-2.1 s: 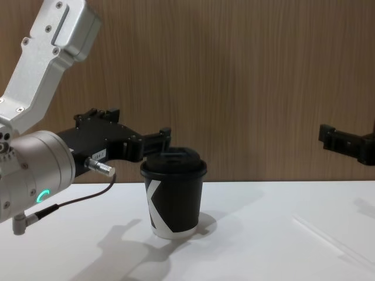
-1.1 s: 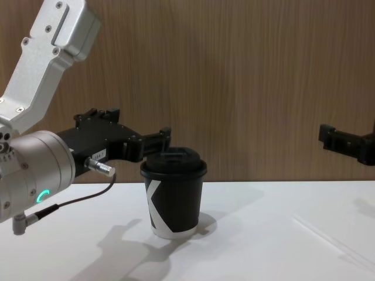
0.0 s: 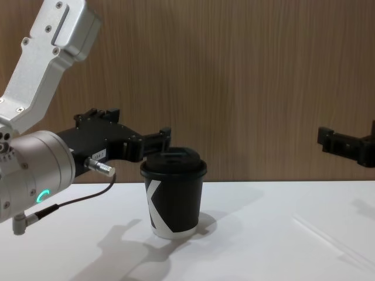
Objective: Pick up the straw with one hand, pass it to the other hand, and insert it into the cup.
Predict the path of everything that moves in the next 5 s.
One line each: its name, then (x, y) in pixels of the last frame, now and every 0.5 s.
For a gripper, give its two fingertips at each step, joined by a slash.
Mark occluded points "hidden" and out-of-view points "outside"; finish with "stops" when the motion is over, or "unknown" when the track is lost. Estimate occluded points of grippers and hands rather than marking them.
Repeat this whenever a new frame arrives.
right gripper: (322, 136)/(374, 128) (318, 148)/(367, 132) (324, 161)/(368, 139) (339, 180)/(374, 160) (341, 195)/(374, 180) (335, 209)/(372, 196) (328, 219)/(368, 207) (320, 222)/(359, 210) (318, 229)/(356, 217) (319, 235)/(357, 223) (319, 242)/(357, 229)

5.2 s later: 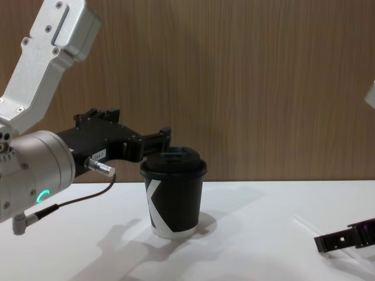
white straw: (337, 245) (337, 245) (337, 245) (340, 245) (343, 242) (346, 238) (348, 222) (350, 184) (352, 129) (354, 76) (355, 50)
left gripper: (166, 135)/(115, 115) (166, 135)/(115, 115) (166, 135)/(115, 115) (166, 135)/(115, 115) (166, 135)/(115, 115) (166, 135)/(115, 115) (166, 135)/(115, 115) (166, 135)/(115, 115) (167, 134)/(115, 115) (174, 126)/(123, 108) (192, 105)/(142, 90)
right gripper: (319, 245)/(357, 232) (320, 248)/(357, 235) (321, 247)/(355, 236) (331, 243)/(346, 238) (339, 239)/(343, 237) (342, 234)/(346, 233) (345, 219)/(348, 217) (346, 181)/(350, 179) (347, 121)/(350, 120) (348, 64)/(352, 64) (351, 38)/(354, 38)

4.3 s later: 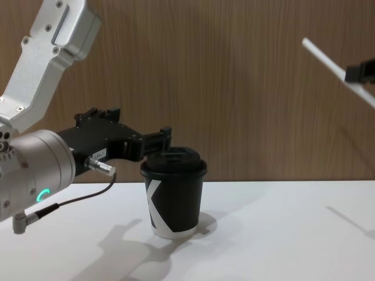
white straw: (354, 86) (355, 60) (356, 34) (350, 35) (338, 42) (331, 45) (329, 49) (329, 52) (330, 54) (328, 55) (326, 57)
left gripper: (167, 134)/(116, 115) (185, 114)/(134, 97) (203, 93)/(153, 79) (218, 71)/(171, 66) (225, 56)/(185, 59) (236, 49)/(203, 57) (251, 47)/(221, 57) (264, 42)/(233, 55) (271, 35)/(239, 52) (272, 28)/(240, 50) (273, 22)/(244, 48)
right gripper: (347, 75)/(351, 74) (350, 48)/(353, 49) (352, 22)/(355, 23) (342, 19)/(345, 20) (326, 21)/(329, 23) (317, 22)/(320, 24) (315, 26)/(318, 28) (317, 30)/(320, 32) (320, 34)/(323, 36) (317, 34)/(320, 36) (313, 34)/(316, 35)

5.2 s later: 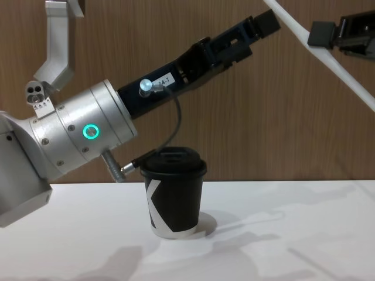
white straw: (325, 57) (322, 61) (319, 66) (317, 70) (317, 70) (313, 76) (307, 82) (305, 85) (306, 90) (307, 94) (306, 90)
left gripper: (273, 20)/(246, 48) (273, 18)/(249, 48) (272, 18)/(251, 49) (273, 20)/(253, 52) (275, 21)/(254, 53) (275, 20)/(255, 53) (276, 19)/(255, 52) (279, 16)/(258, 50) (280, 21)/(269, 42) (278, 27)/(274, 34) (276, 31)/(275, 33)
right gripper: (312, 33)/(314, 35) (310, 38)/(312, 40) (305, 42)/(308, 44) (301, 44)/(304, 46) (303, 45)/(305, 47) (298, 51)/(300, 53) (289, 54)/(291, 55) (284, 54)/(287, 56) (284, 57)/(286, 59) (283, 60)/(285, 61) (283, 60)/(285, 62)

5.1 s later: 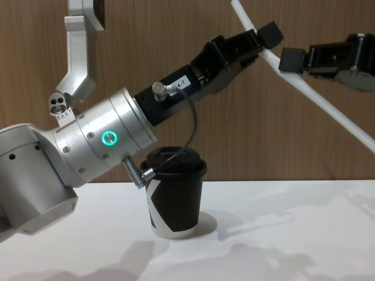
white straw: (305, 88) (293, 90) (285, 90) (279, 88) (266, 86) (254, 84) (226, 77) (198, 73) (195, 70) (192, 68) (183, 70)
left gripper: (275, 32)/(275, 33) (274, 32)/(274, 34) (273, 31)/(273, 32) (268, 25)/(267, 27) (256, 18)/(255, 20) (244, 11)/(243, 13) (224, 6)/(223, 8) (202, 7)/(200, 8) (200, 5)/(199, 5) (200, 5)/(199, 5) (192, 9)/(190, 8)
right gripper: (283, 60)/(285, 61) (273, 55)/(284, 65) (266, 51)/(286, 68) (265, 49)/(289, 69) stops

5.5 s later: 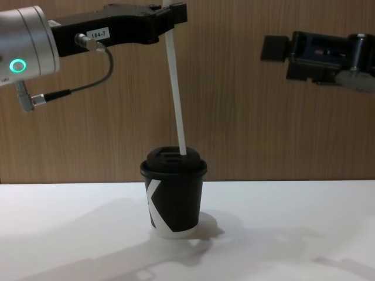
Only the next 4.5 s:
white straw: (173, 72) (159, 67) (139, 39) (127, 30) (122, 37) (124, 47) (121, 52) (129, 57) (141, 64) (154, 75)
left gripper: (183, 13)/(182, 12) (169, 10)/(167, 9) (143, 0)/(141, 0) (129, 0)/(127, 0) (125, 0)/(123, 0) (127, 0)/(125, 0) (127, 0)/(125, 0) (135, 2)/(133, 2) (147, 9)/(145, 9) (160, 22)/(158, 22)

